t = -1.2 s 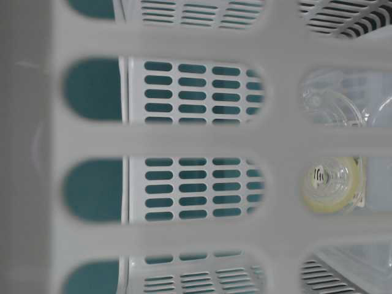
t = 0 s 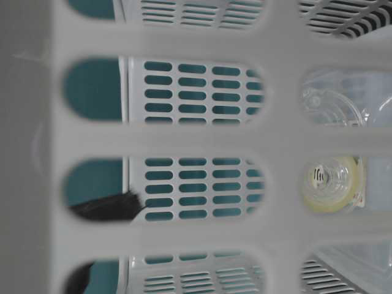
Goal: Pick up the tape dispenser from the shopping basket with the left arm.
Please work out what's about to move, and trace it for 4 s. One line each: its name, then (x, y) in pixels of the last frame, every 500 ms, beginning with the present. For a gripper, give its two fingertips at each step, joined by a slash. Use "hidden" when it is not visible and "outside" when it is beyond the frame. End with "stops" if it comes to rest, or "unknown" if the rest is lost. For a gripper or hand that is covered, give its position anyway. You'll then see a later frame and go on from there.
clear tape dispenser with yellowish tape roll: (331, 153) (331, 153) (290, 151) (127, 145) hidden hidden hidden (42, 138) (48, 137)
black robot gripper: (144, 207)/(132, 192) (248, 200)/(227, 174) (326, 196)/(286, 173) (153, 183)/(134, 169) outside outside outside outside outside

